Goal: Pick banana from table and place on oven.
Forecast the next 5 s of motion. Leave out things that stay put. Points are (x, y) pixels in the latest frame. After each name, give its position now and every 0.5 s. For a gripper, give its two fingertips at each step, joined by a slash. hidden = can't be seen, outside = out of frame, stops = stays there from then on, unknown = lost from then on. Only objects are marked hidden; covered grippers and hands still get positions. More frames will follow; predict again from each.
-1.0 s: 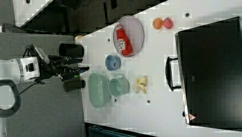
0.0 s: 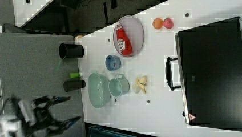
peeled toy banana: (140, 84) (140, 84) (140, 84) (140, 84) (139, 81) (133, 78) (110, 77) (87, 77) (105, 78) (156, 77) (195, 78)
black robot gripper: (70, 98)/(81, 117) (98, 87)/(107, 103) (124, 77)/(132, 89) (132, 78)/(140, 89) (134, 78)/(142, 86) (130, 78)/(137, 83) (106, 78)/(115, 84) (82, 78)/(93, 85) (98, 79)/(110, 87) (149, 80)/(162, 87) (188, 82)/(201, 89)

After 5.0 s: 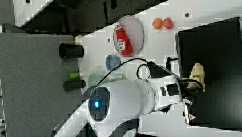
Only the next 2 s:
peeled toy banana: (196, 78) (203, 74) (208, 71) (207, 72) (206, 73)
black robot gripper: (189, 83)/(202, 90) (186, 79)/(203, 90) (170, 75)/(189, 90) (113, 73)/(129, 87) (84, 72)/(98, 86)

